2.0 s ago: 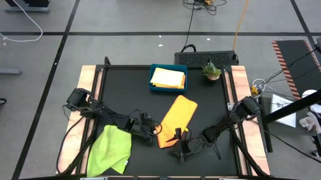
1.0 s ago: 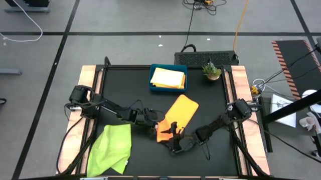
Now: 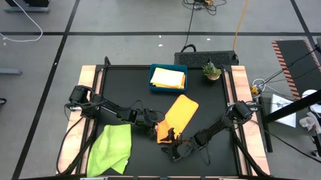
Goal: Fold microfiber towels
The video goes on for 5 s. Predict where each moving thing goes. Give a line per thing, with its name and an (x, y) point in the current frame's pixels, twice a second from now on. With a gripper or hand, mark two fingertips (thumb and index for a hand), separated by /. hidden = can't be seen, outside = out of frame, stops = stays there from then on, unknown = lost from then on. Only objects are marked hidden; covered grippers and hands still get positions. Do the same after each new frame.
orange microfiber towel: (177, 120) (177, 120) (177, 121) (176, 125) (174, 131) (174, 136) (175, 133) (176, 132) (176, 130) stops
left gripper: (157, 126)/(157, 127) (157, 126)/(157, 127) (156, 128)/(156, 130) (153, 135)/(153, 137) (151, 144)/(151, 146) (156, 151)/(156, 152) (164, 133)/(164, 135) (167, 120)/(167, 121) (168, 115)/(168, 117) (167, 114)/(166, 116) (164, 111)/(162, 118)
right gripper: (160, 140)/(161, 148) (160, 136)/(161, 144) (161, 140)/(162, 144) (167, 146)/(168, 147) (175, 149)/(175, 151) (181, 154)/(181, 155) (184, 137)/(184, 138) (185, 124)/(185, 126) (185, 118)/(185, 121) (185, 114)/(184, 119) (185, 113)/(183, 117)

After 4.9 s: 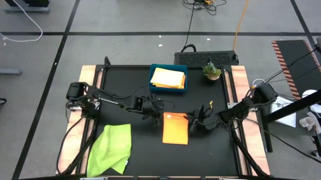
left gripper: (164, 111)/(162, 118) (166, 112)/(165, 120) (165, 117)/(165, 122) (164, 125)/(164, 127) (165, 121)/(165, 125) (164, 119)/(164, 123) (164, 122)/(164, 126) (165, 126)/(164, 130) (168, 130)/(165, 135) (171, 135)/(167, 141) (169, 137)/(167, 140)
right gripper: (185, 113)/(183, 117) (187, 109)/(185, 114) (186, 112)/(184, 117) (186, 111)/(184, 116) (186, 111)/(187, 114) (185, 112)/(182, 116) (183, 111)/(181, 115) (181, 111)/(179, 115) (181, 110)/(179, 114) (181, 109)/(179, 114) (180, 116)/(179, 124)

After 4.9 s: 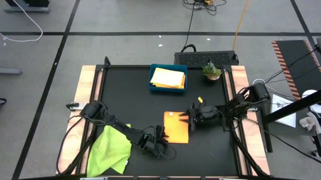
orange microfiber towel: (176, 127) (177, 127) (177, 125) (175, 125) (174, 123) (172, 122) (170, 121) (170, 121) (169, 122) (166, 124) (162, 124)
left gripper: (169, 136)/(167, 141) (169, 137)/(168, 139) (170, 136)/(170, 138) (168, 131)/(168, 133) (168, 130)/(168, 132) (170, 131)/(169, 133) (173, 127)/(170, 131) (172, 126)/(169, 129) (168, 126)/(167, 128) (163, 123)/(162, 125) (160, 122)/(159, 124)
right gripper: (179, 115)/(179, 120) (185, 122)/(179, 139) (176, 136)/(179, 143) (178, 133)/(179, 141) (180, 132)/(180, 139) (179, 131)/(179, 136) (176, 129)/(177, 134) (176, 129)/(176, 134) (175, 127)/(175, 133) (174, 120)/(172, 129) (173, 117)/(170, 128)

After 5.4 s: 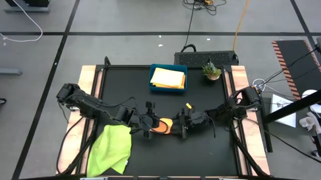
orange microfiber towel: (161, 125) (162, 120) (162, 115) (163, 109) (165, 86) (164, 72) stops
left gripper: (160, 122)/(159, 125) (158, 116)/(158, 119) (157, 111)/(157, 113) (156, 105)/(156, 107) (155, 81)/(155, 83) (156, 65)/(156, 67) (160, 63)/(159, 65) (162, 65)/(161, 67) (163, 67)/(162, 69) (161, 67)/(161, 69) (160, 67)/(159, 69)
right gripper: (171, 119)/(170, 132) (173, 115)/(172, 124) (175, 111)/(175, 117) (177, 107)/(177, 110) (185, 86)/(185, 95) (188, 71)/(189, 83) (183, 66)/(184, 76) (174, 61)/(173, 70) (171, 62)/(169, 67) (171, 64)/(171, 66) (173, 62)/(172, 64)

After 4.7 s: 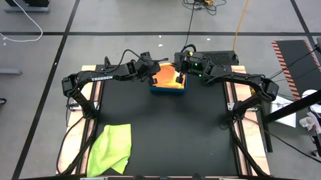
orange microfiber towel: (165, 73) (164, 72) (167, 62) (169, 62) (168, 61) (167, 68) (168, 73) (169, 73) (171, 74) stops
left gripper: (160, 67)/(160, 69) (159, 66)/(159, 68) (159, 56)/(158, 58) (161, 56)/(161, 58) (161, 55)/(160, 57) (162, 64)/(162, 67) (163, 68)/(162, 71) (166, 69)/(164, 71) (169, 69)/(166, 72) (172, 69)/(167, 72) (172, 69)/(169, 72)
right gripper: (172, 64)/(171, 66) (174, 61)/(173, 63) (177, 53)/(177, 55) (179, 52)/(179, 54) (178, 52)/(178, 54) (175, 62)/(175, 64) (175, 67)/(175, 69) stops
hand on the left: outside outside (135, 177)/(137, 170) (138, 172)/(142, 165) (138, 172)/(142, 165) (139, 179)/(143, 173) outside outside outside outside outside
hand on the right: outside outside (207, 177)/(205, 172) (208, 173)/(205, 167) (206, 172)/(203, 166) (202, 179)/(199, 175) outside outside outside outside outside

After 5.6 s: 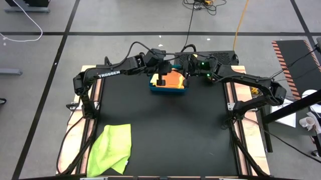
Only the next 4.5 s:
orange microfiber towel: (170, 78) (168, 78) (166, 78) (164, 79) (163, 78) (166, 75) (169, 71) (170, 68) (170, 62) (169, 65)
left gripper: (172, 69)/(171, 71) (169, 69)/(168, 70) (167, 69)/(166, 70) (167, 68)/(166, 70) (167, 66)/(166, 68) (166, 65)/(165, 67) (165, 64)/(164, 66) (162, 62)/(161, 63) (159, 57)/(158, 59) (159, 60)/(158, 61)
right gripper: (174, 67)/(174, 71) (175, 69)/(174, 75) (176, 71)/(175, 78) (174, 78)/(173, 86) (173, 79)/(170, 87) (177, 75)/(175, 79) (183, 69)/(183, 71) (184, 64)/(184, 66) (182, 57)/(182, 58) (180, 60)/(180, 62)
hand on the left: outside outside outside outside outside outside outside (139, 179)/(143, 174) (136, 173)/(139, 167) (136, 170)/(140, 165)
hand on the right: outside outside outside outside outside outside outside (211, 179)/(209, 176) (209, 177)/(207, 171) (207, 175)/(205, 170)

